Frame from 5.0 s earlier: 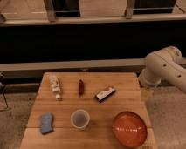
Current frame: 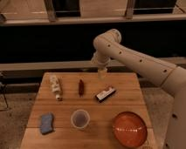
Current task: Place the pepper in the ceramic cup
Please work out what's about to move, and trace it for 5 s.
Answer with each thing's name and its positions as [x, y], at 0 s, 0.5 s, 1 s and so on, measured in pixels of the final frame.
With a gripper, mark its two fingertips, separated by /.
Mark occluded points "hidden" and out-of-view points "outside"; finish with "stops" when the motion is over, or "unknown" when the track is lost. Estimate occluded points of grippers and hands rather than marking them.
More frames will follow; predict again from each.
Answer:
robot's right gripper: [101, 86]/[90, 70] [96, 86]/[86, 71] [93, 87]/[83, 73] [90, 88]/[80, 74] [89, 90]/[78, 76] [88, 90]/[77, 77] [88, 91]/[77, 78] [87, 91]/[76, 79] [86, 91]/[75, 80] [86, 92]/[74, 80] [85, 92]/[73, 81]

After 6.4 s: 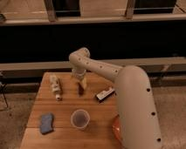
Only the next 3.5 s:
red pepper: [81, 88] [80, 87] [80, 86] [79, 85] [78, 84] [77, 83] [76, 82] [76, 81]
robot's right gripper: [84, 95]/[70, 86] [84, 97]/[71, 91] [81, 96]/[76, 94] [78, 93]/[77, 92] [77, 91]/[76, 91] [77, 89]/[76, 89] stops

